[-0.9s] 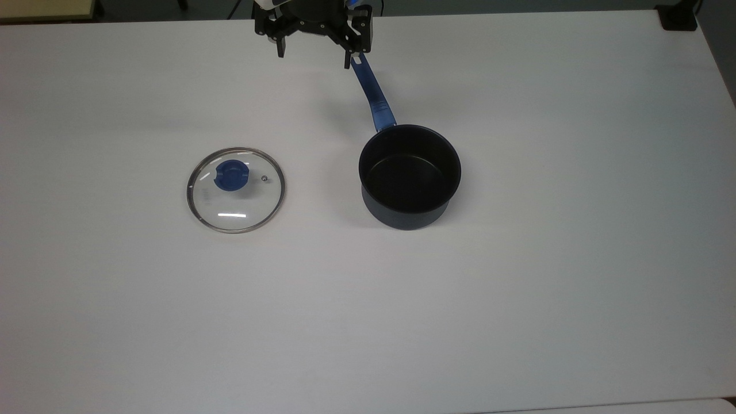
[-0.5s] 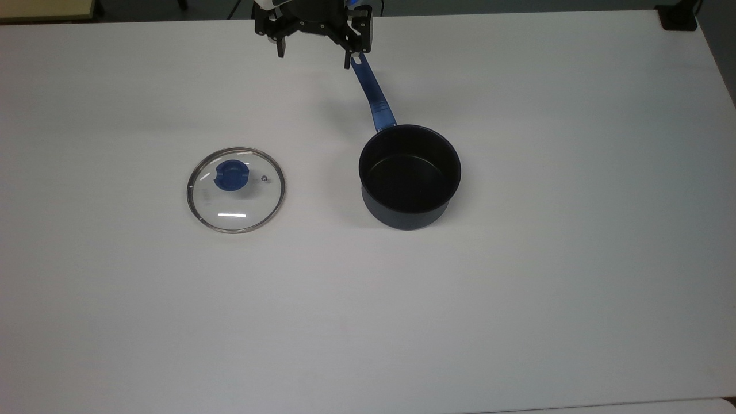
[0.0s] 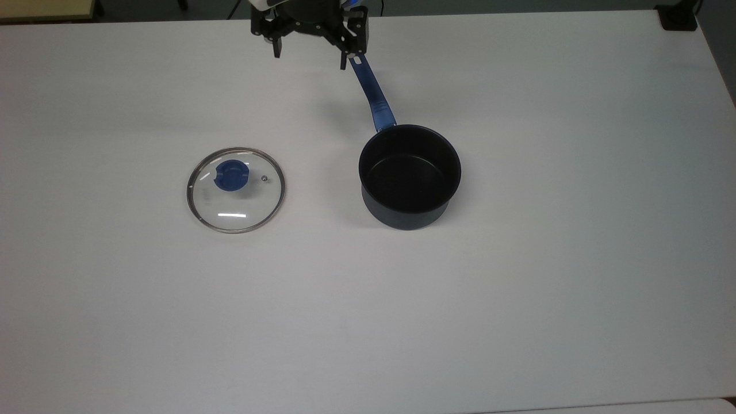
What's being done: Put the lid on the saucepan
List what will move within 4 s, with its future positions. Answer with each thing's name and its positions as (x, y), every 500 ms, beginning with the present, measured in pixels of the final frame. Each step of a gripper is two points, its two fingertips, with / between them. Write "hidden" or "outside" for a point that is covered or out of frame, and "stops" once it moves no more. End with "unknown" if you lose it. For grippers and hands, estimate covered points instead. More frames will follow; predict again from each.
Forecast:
glass lid with blue knob: (236, 189) (236, 189) (236, 189) (236, 189) (233, 190) (272, 175) (374, 157) (402, 163) (410, 169)
gripper: (280, 53)/(339, 63) (235, 85)/(294, 93) (206, 131)/(261, 136) (203, 170)/(253, 173) (214, 177)/(246, 179) (248, 164)/(282, 164) (356, 140)/(391, 138) (391, 144)/(425, 142) (395, 154)/(428, 152)

